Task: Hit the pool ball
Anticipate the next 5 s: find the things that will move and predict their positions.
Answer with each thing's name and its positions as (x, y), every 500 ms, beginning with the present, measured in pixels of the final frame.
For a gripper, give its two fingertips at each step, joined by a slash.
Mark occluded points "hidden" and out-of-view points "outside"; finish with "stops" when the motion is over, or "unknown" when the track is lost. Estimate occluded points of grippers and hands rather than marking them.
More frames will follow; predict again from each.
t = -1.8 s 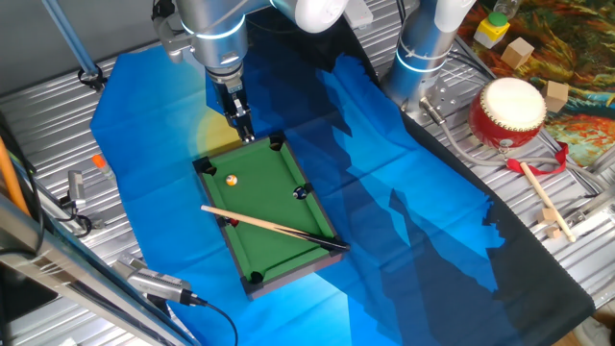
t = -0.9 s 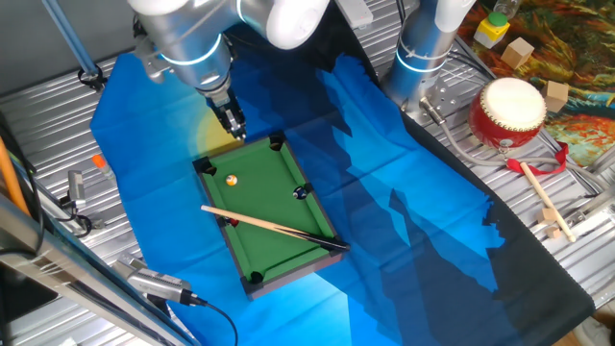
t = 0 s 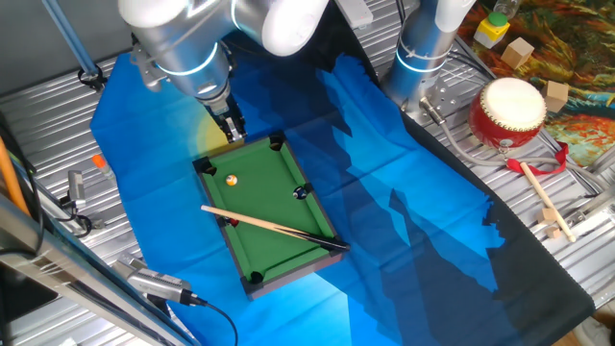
gripper: (240, 137)/(240, 137) (241, 133)/(241, 133) (235, 111)/(235, 111) (242, 108)/(242, 108) (239, 113)/(239, 113) (238, 114)/(238, 114) (239, 113)/(239, 113) (239, 113)/(239, 113) (237, 128)/(237, 128) (239, 154)/(239, 154) (239, 161)/(239, 161)

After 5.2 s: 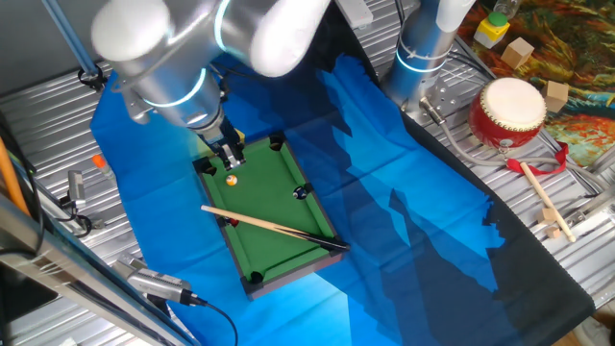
gripper: (240, 160)/(240, 160) (239, 161)/(239, 161) (239, 167)/(239, 167) (236, 190)/(236, 190) (239, 195)/(239, 195) (244, 206)/(244, 206) (247, 199)/(247, 199) (245, 202)/(245, 202) (246, 204)/(246, 204) (253, 226)/(253, 226) (254, 227)/(254, 227)

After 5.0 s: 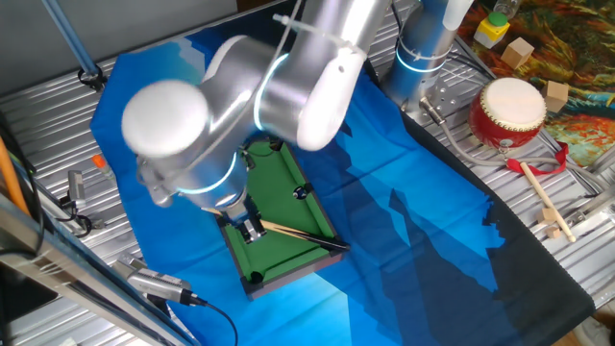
gripper: (254, 227)/(254, 227) (253, 229)/(253, 229) (248, 236)/(248, 235) (248, 238)/(245, 223) (249, 231)/(245, 211) (249, 230)/(246, 215) (255, 230)/(252, 215) (261, 229)/(256, 214) (259, 232)/(254, 217) (254, 237)/(250, 221) (255, 236)/(251, 220)

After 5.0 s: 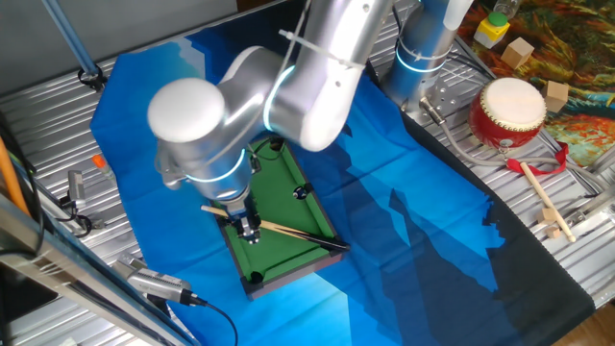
gripper: (255, 236)/(251, 220) (256, 229)/(253, 222) (255, 225)/(255, 225) (256, 224)/(256, 224) (256, 225)/(256, 225) (271, 228)/(265, 216) (271, 234)/(265, 209) (268, 231)/(264, 214) (268, 231)/(265, 216) (271, 236)/(268, 220) (276, 232)/(273, 222)

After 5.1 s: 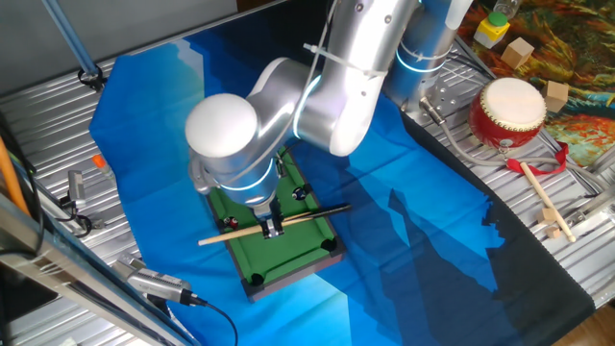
wooden pool cue with black handle: (276, 225) (283, 222) (292, 218) (306, 220) (307, 221) (308, 222) (309, 223) stops
gripper: (277, 229)/(275, 222) (284, 220)/(283, 215) (296, 222)/(294, 216) (305, 224)/(303, 218) (307, 224)/(304, 218) (308, 225)/(306, 219) (313, 227)/(310, 221) stops

